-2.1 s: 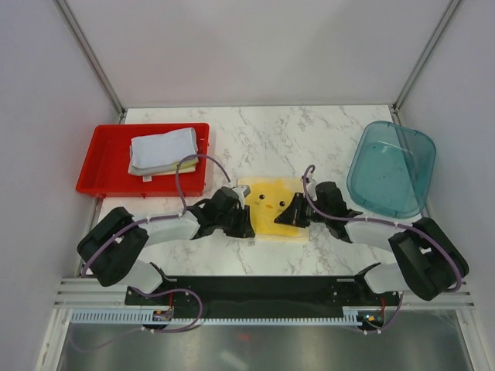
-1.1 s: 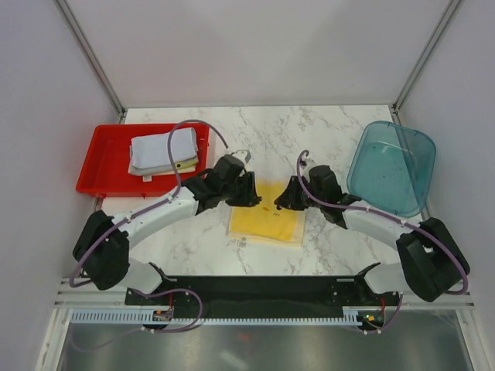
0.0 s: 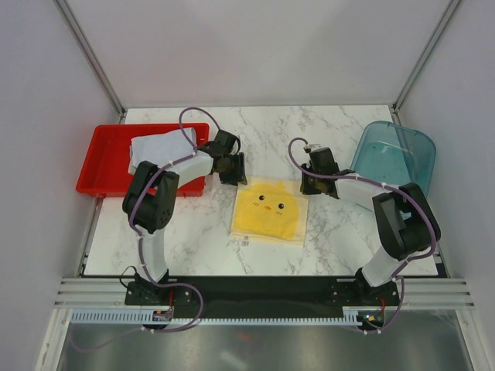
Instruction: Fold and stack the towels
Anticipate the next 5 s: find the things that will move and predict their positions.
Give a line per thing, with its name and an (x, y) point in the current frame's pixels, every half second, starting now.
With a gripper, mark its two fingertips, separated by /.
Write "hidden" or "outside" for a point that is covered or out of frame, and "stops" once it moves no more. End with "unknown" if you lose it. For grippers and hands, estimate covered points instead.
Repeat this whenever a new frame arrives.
robot's left gripper: (238, 184)/(246, 183) (245, 165)/(250, 165) (247, 178)/(247, 178) (246, 179)/(246, 179) (238, 176)/(246, 175) (236, 167)/(246, 166) (237, 163)/(244, 166) (234, 174)/(241, 176) (235, 176)/(239, 177) (236, 174)/(238, 174) (234, 171)/(239, 172)
robot's right gripper: (302, 189)/(303, 189) (303, 182)/(303, 182) (307, 187)/(307, 187) (306, 185)/(306, 185) (303, 183)/(304, 183) (301, 181)/(303, 180) (296, 169)/(304, 167) (297, 174)/(304, 172) (297, 179)/(302, 178) stops

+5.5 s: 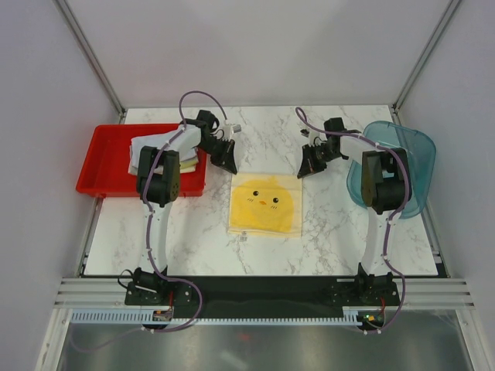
yellow chick towel: (266, 205) (268, 200) (270, 195) (272, 190) (272, 197) (273, 201) (273, 204) (274, 205) stops
robot's left gripper: (236, 173)/(236, 173) (237, 172)/(237, 172) (238, 160)/(238, 160) (238, 163)/(238, 163) (240, 178)/(240, 178) (241, 189)/(241, 189) (239, 202)/(239, 202) (240, 209)/(240, 209) (234, 213)/(240, 217) (244, 205)/(252, 207) (245, 200)/(254, 201)
robot's right gripper: (299, 176)/(299, 176) (300, 174)/(300, 174) (302, 160)/(302, 160) (306, 157)/(306, 157) (307, 170)/(307, 170) (306, 184)/(306, 184) (311, 197)/(311, 197) (310, 204)/(310, 204) (310, 207)/(314, 206) (302, 202)/(305, 203) (299, 207)/(301, 208)

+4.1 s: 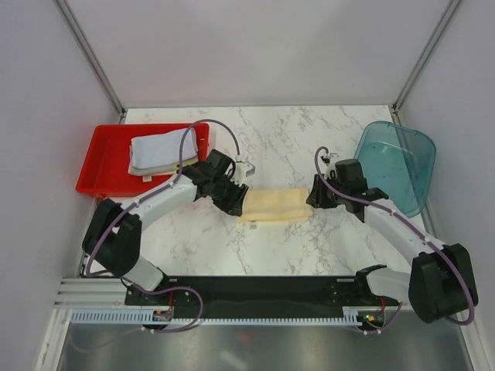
yellow chick towel: (275, 206) (275, 207) (275, 208) (275, 208) (274, 208) (275, 209) (276, 209) (275, 202) (261, 185) (231, 162) (201, 139)
robot's left gripper: (235, 209)/(241, 214) (240, 216)/(248, 217) (248, 196)/(257, 197) (249, 226)/(257, 226) (245, 207)/(255, 207) (233, 212)/(247, 210) (241, 209)/(250, 207) (245, 205)/(245, 205) (234, 178)/(234, 178) (189, 133)/(189, 133) (168, 134)/(168, 134)
robot's right gripper: (307, 201)/(313, 200) (303, 213)/(305, 214) (296, 204)/(298, 204) (290, 224)/(291, 224) (297, 213)/(298, 213) (304, 215)/(306, 216) (303, 205)/(307, 206) (304, 188)/(315, 188) (306, 186)/(317, 186) (306, 182)/(319, 182) (304, 182)/(317, 182)

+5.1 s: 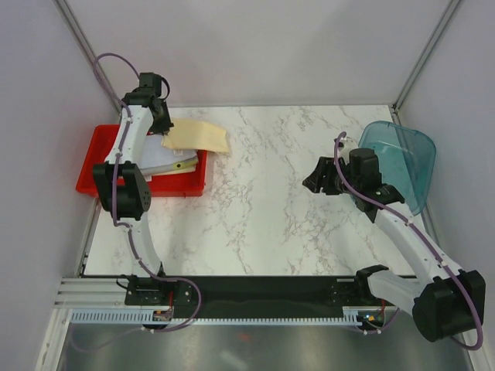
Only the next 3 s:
yellow chick towel: (196, 136) (184, 139) (172, 143) (163, 145) stops
robot's left gripper: (165, 134)/(165, 134) (135, 144)/(135, 144) (122, 146)/(136, 141) (143, 149)/(155, 144) (139, 148)/(156, 140) (215, 142)/(236, 147) (213, 155)/(231, 168)
robot's right gripper: (304, 182)/(317, 182) (301, 178)/(316, 179) (299, 178)/(318, 179) (297, 177)/(317, 177) (300, 174)/(320, 176) (317, 155)/(341, 159) (330, 158)/(355, 160)

